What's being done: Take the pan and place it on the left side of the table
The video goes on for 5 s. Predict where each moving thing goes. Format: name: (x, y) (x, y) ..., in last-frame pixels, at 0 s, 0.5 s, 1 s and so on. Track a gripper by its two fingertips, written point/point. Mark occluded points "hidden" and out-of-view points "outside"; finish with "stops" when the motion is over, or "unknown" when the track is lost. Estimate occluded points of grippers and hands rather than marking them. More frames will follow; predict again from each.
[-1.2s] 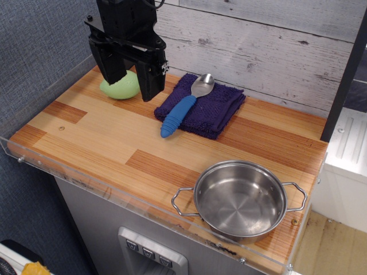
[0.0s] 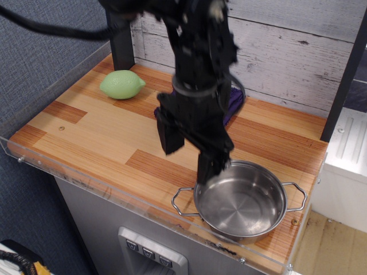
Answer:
steel pan with two handles: (240, 201) (240, 201) (243, 202) (258, 183) (182, 98) (88, 79) (55, 83) (41, 85) (49, 109) (60, 121) (72, 123)
black robot gripper: (173, 151)/(205, 182) (186, 175)/(218, 205) (200, 184)/(216, 199) (213, 169)/(224, 185) (136, 94)/(146, 104) (47, 81)/(58, 85) (19, 84)/(29, 86) (8, 84)/(18, 85) (18, 106)/(28, 108) (26, 110)/(39, 112) (34, 100)/(52, 104)

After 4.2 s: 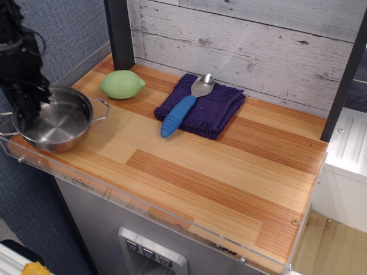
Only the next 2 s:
steel pan with two handles: (53, 119) (65, 122) (77, 124) (87, 126) (87, 126)
black robot gripper: (22, 115)/(32, 117) (29, 106)/(44, 109) (37, 97)/(57, 101) (49, 80)/(76, 86) (80, 30)/(115, 44)

